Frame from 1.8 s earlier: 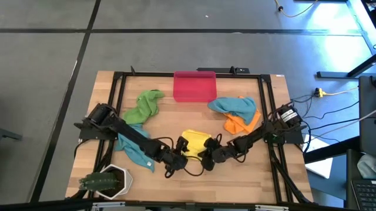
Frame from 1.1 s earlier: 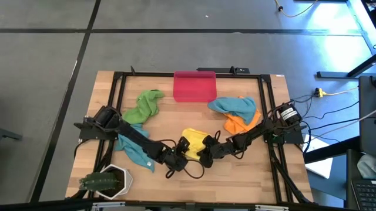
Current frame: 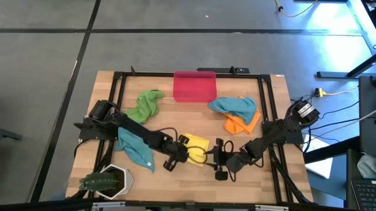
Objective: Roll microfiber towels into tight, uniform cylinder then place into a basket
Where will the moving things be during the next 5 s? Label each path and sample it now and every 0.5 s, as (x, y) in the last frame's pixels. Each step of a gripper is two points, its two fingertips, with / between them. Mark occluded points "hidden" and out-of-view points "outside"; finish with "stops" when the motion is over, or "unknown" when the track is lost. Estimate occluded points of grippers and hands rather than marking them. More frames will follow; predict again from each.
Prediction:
robot's right gripper: (204, 165)/(204, 155) (196, 171)/(196, 161) (198, 166)/(198, 159) (198, 165)/(198, 164) (198, 167)/(199, 166) (194, 170)/(194, 170) (196, 166)/(196, 166) (196, 165)/(196, 165) (196, 167)/(196, 165) (198, 168)/(200, 161) (201, 161)/(203, 152)

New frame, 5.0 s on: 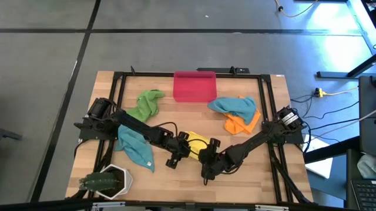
yellow microfiber towel: (196, 145) (197, 141) (198, 139) (198, 137) (194, 135) (194, 135) (194, 135) (194, 135) (197, 141) (198, 149) (198, 149)
robot's left gripper: (187, 152)/(186, 156) (188, 149)/(187, 153) (189, 150)/(187, 153) (191, 140)/(190, 144) (191, 137)/(187, 144) (191, 134)/(187, 140) (190, 136)/(187, 141) (187, 141)/(187, 141) (187, 149)/(187, 149) (186, 154)/(186, 154) (186, 155)/(186, 155)
robot's right gripper: (201, 161)/(203, 152) (202, 152)/(205, 147) (206, 144)/(208, 141) (205, 143)/(207, 140) (202, 143)/(204, 140) (201, 143)/(203, 140) (201, 143)/(203, 141) (203, 142)/(204, 139) (204, 151)/(205, 147) (202, 163)/(204, 152) (202, 160)/(203, 153)

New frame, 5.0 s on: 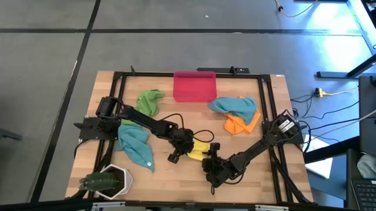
robot's left gripper: (186, 155)/(186, 155) (187, 152)/(186, 155) (185, 143)/(183, 148) (179, 139)/(177, 144) (182, 137)/(180, 142) (188, 145)/(186, 150) (190, 139)/(188, 144) (189, 140)/(187, 145) (188, 141)/(187, 146) (187, 143)/(186, 148) (187, 136)/(186, 141)
robot's right gripper: (202, 160)/(203, 153) (202, 159)/(203, 158) (201, 161)/(202, 160) (197, 162)/(197, 162) (200, 161)/(200, 160) (198, 161)/(199, 160) (197, 161)/(198, 160) (198, 163)/(199, 157) (198, 158)/(200, 153) (201, 153)/(202, 153) (203, 154)/(203, 153)

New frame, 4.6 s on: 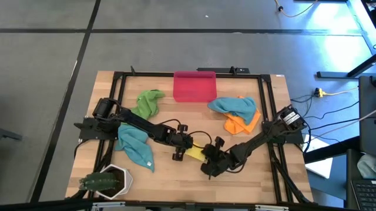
yellow microfiber towel: (195, 152) (194, 151) (193, 149) (193, 148) (194, 149) (194, 149) (196, 148) (196, 133) (191, 93) (187, 80) (187, 92)
robot's left gripper: (187, 143)/(186, 148) (187, 135)/(186, 140) (185, 150)/(182, 155) (189, 147)/(185, 155) (192, 144)/(187, 150) (193, 143)/(189, 147) (190, 147)/(190, 147) (191, 129)/(191, 129) (187, 88)/(187, 88) (183, 80)/(183, 80) (183, 93)/(183, 94)
robot's right gripper: (202, 153)/(202, 152) (203, 154)/(203, 154) (203, 154)/(203, 153) (203, 154)/(203, 153) (204, 153)/(204, 153) (204, 152)/(204, 152) (210, 144)/(210, 144) (215, 139)/(215, 138) (215, 134)/(215, 133) (214, 129)/(214, 129) (214, 129)/(214, 129)

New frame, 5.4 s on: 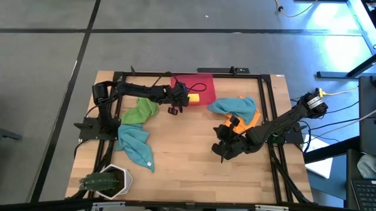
robot's left gripper: (183, 98)/(182, 100) (184, 96)/(182, 102) (184, 96)/(182, 103) (184, 88)/(184, 95) (183, 92)/(182, 99) (191, 101)/(190, 108) (191, 111)/(190, 116) (190, 99)/(190, 104) (190, 103)/(190, 108) (192, 103)/(192, 108) (186, 113)/(186, 118)
robot's right gripper: (214, 129)/(214, 129) (214, 129)/(214, 129) (214, 129)/(214, 129) (214, 129)/(215, 129) (215, 129)/(215, 129) (215, 129)/(215, 129) (215, 129)/(215, 129) (215, 129)/(215, 129) (215, 129)/(215, 129) (216, 123)/(216, 123) (204, 115)/(205, 114)

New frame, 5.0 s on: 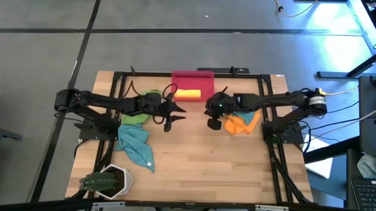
blue microfiber towel: (235, 108) (235, 108) (235, 108) (231, 111) (218, 118) (210, 125) stops
robot's left gripper: (186, 113)/(186, 118) (186, 117)/(186, 122) (186, 119)/(186, 124) (185, 129)/(185, 135) (187, 128)/(186, 134) (190, 121)/(191, 130) (194, 116)/(194, 123) (196, 122)/(197, 131) (197, 118)/(198, 125) (198, 118)/(198, 124) (200, 122)/(200, 122)
robot's right gripper: (204, 115)/(205, 114) (206, 116)/(208, 110) (213, 111)/(215, 109) (211, 114)/(211, 114) (207, 122)/(207, 122) (204, 122)/(204, 122) (203, 124)/(203, 123) (203, 121)/(203, 121) (202, 120)/(202, 120) (202, 120)/(202, 120) (203, 119)/(204, 117)

